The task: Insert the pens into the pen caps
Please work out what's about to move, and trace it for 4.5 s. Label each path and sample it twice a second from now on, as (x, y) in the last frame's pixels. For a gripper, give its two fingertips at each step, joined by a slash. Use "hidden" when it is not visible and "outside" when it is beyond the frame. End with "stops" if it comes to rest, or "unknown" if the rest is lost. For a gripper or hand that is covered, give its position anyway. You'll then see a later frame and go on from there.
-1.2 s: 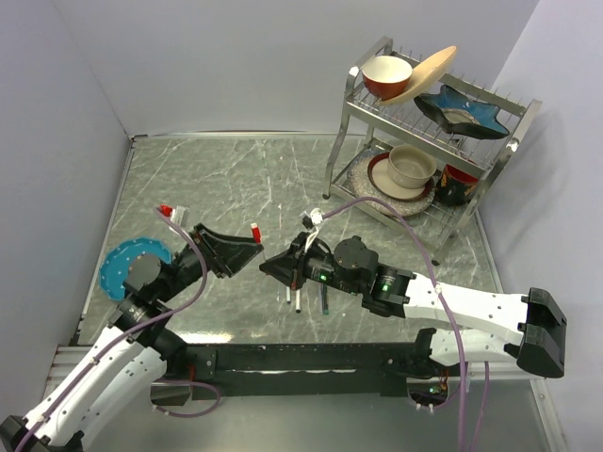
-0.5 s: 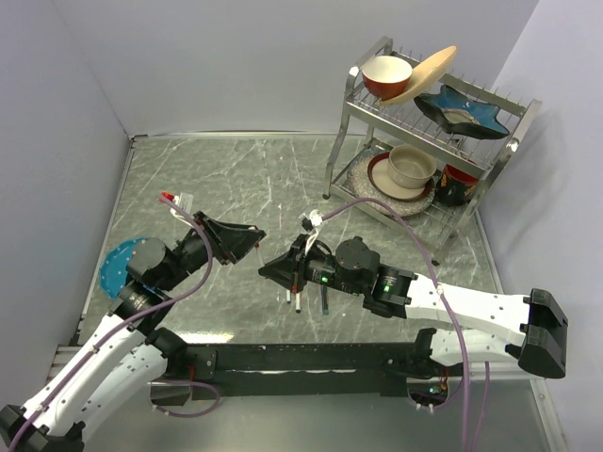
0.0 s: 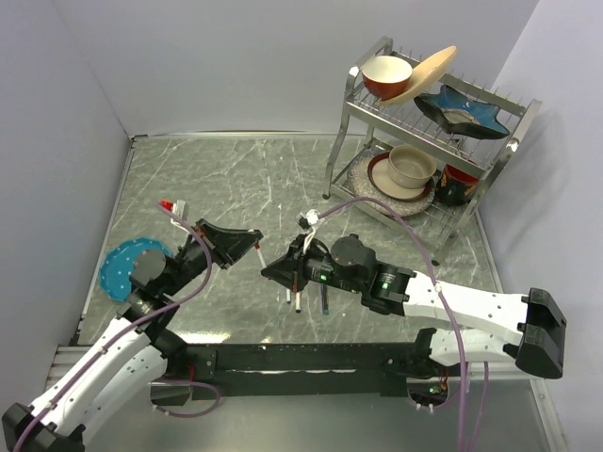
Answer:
red pen cap: (256, 242) (252, 237) (248, 232) (249, 234) (255, 233) (260, 240) (264, 259) (266, 261) (268, 263) (270, 265)
white pen with red tip: (262, 259) (259, 251) (255, 244) (256, 246) (260, 248) (262, 257) (264, 276) (267, 279) (270, 281) (272, 282)
robot's left gripper: (261, 234)/(262, 234) (254, 230)/(254, 230) (250, 225)/(250, 224) (251, 226)/(251, 226) (256, 227)/(256, 227) (266, 229)/(267, 229) (267, 252)/(268, 252) (262, 264)/(268, 262) (246, 237)/(271, 233) (234, 236)/(252, 246)
robot's right gripper: (264, 268)/(264, 268) (262, 260)/(262, 260) (260, 250)/(260, 250) (260, 252)/(260, 252) (255, 257)/(255, 257) (273, 248)/(281, 237) (305, 258)/(325, 244) (311, 258)/(334, 248) (326, 253)/(350, 243) (341, 237)/(367, 232)

